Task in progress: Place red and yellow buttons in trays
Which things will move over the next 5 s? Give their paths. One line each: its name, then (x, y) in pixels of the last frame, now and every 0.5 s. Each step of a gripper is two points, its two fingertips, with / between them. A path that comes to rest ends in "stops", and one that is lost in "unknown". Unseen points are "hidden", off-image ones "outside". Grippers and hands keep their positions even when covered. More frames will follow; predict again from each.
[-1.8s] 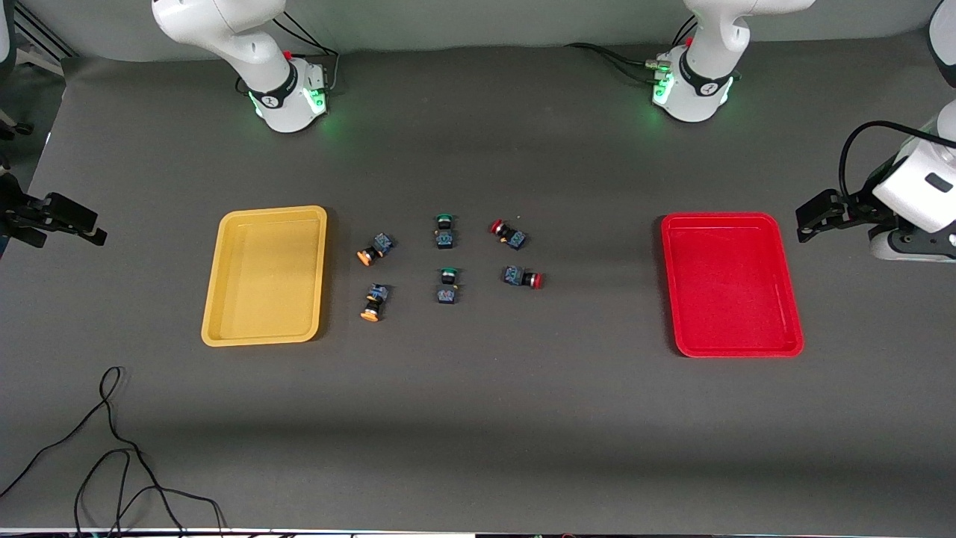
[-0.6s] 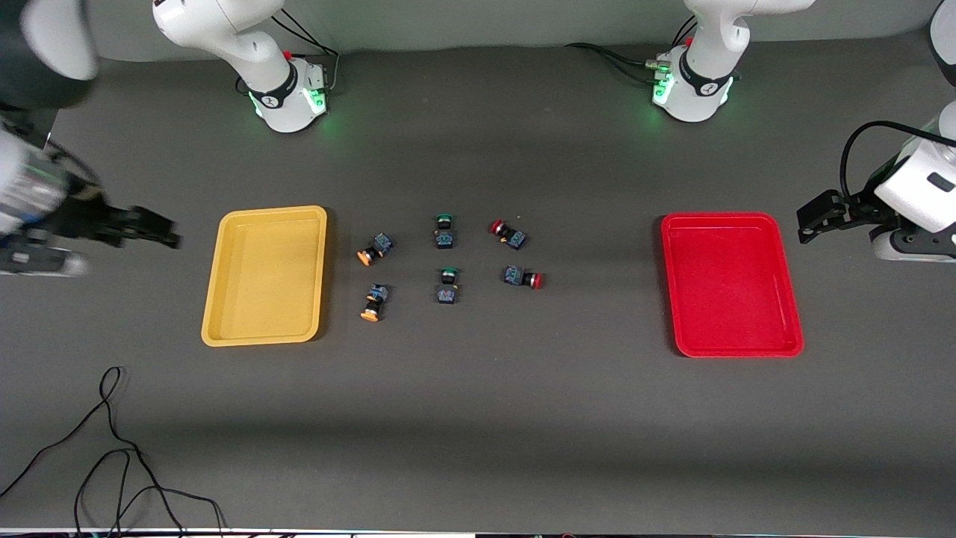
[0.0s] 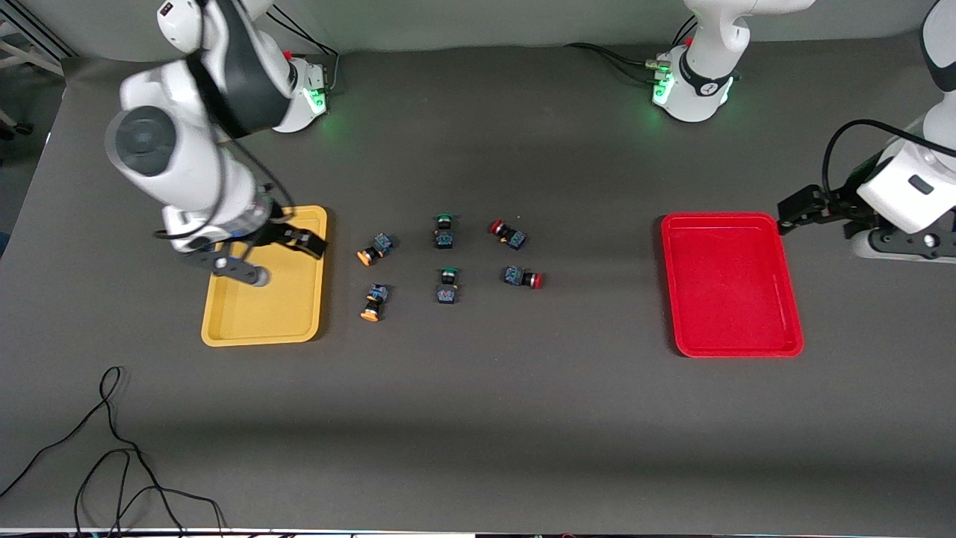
yellow push button: (375, 248) (375, 248) (375, 248) (375, 248) (375, 248) (375, 251) (370, 251) (318, 242) (273, 239) (248, 244) (252, 247)
red push button: (508, 233) (508, 233) (508, 233) (508, 233) (508, 233) (508, 233) (508, 233) hidden hidden hidden (694, 249)
robot's left gripper: (781, 229)/(842, 232) (707, 212)/(764, 215) (579, 195)/(631, 186) (522, 207)/(559, 179) (511, 222)/(537, 191) (506, 240)/(528, 210) (502, 247)/(522, 218) (506, 242)/(518, 227) (513, 247)/(524, 235) (602, 240)/(620, 233) (714, 253)/(733, 250)
robot's right gripper: (274, 241)/(319, 255) (325, 236)/(362, 255) (352, 232)/(384, 251) (360, 238)/(390, 258) (359, 240)/(388, 260) (367, 249)/(380, 258) (366, 247)/(378, 256) (309, 233)/(322, 243) (251, 237)/(264, 247) (241, 242)/(253, 251) (245, 243)/(256, 253)

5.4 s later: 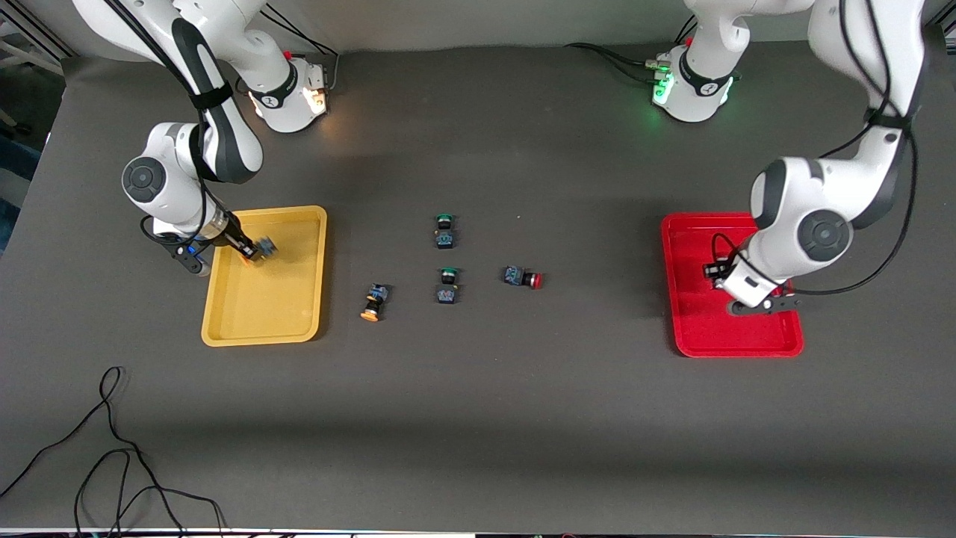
yellow push button: (375, 302) (375, 302) (375, 302) (375, 302) (375, 302) (375, 302) (374, 302) (365, 302) (324, 307) (240, 305) (226, 291)
red push button: (523, 278) (523, 278) (523, 278) (523, 278) (523, 278) (523, 278) (523, 278) (521, 281) (576, 278) (690, 272) (763, 276)
robot's left gripper: (712, 277)/(730, 274) (700, 288)/(732, 284) (717, 279)/(764, 273) (602, 275)/(643, 259) (540, 283)/(560, 248) (525, 293)/(531, 256) (522, 292)/(526, 261) (523, 291)/(527, 276) (576, 281)/(588, 268) (693, 275)/(710, 266) (757, 283)/(775, 280)
robot's right gripper: (243, 242)/(258, 255) (236, 238)/(261, 262) (218, 255)/(248, 280) (234, 266)/(267, 293) (314, 277)/(349, 302) (349, 287)/(383, 307) (353, 284)/(386, 300) (360, 291)/(373, 297) (325, 297)/(337, 304) (233, 295)/(243, 303) (226, 281)/(235, 288)

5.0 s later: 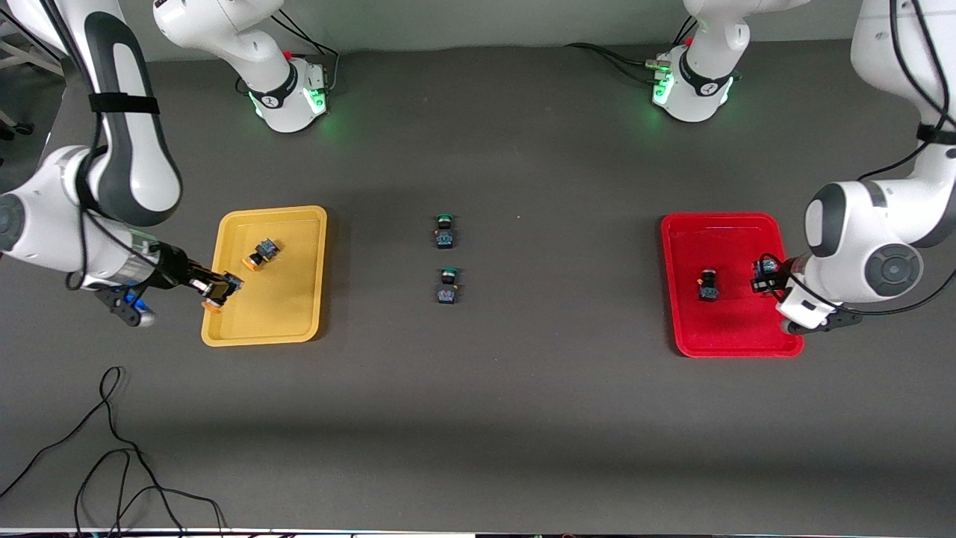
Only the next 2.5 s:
yellow push button: (221, 291) (261, 289) (275, 294) stops
red push button: (765, 275) (749, 283) stops
robot's left gripper: (758, 282)/(776, 278) (745, 288)/(773, 285) (775, 289)/(823, 284) (808, 244)/(863, 238) (789, 222)/(850, 223) (799, 216)/(861, 217)
robot's right gripper: (222, 281)/(232, 289) (259, 279)/(269, 285) (261, 282)/(275, 291) (238, 279)/(267, 295) (139, 243)/(178, 257) (117, 219)/(169, 222)

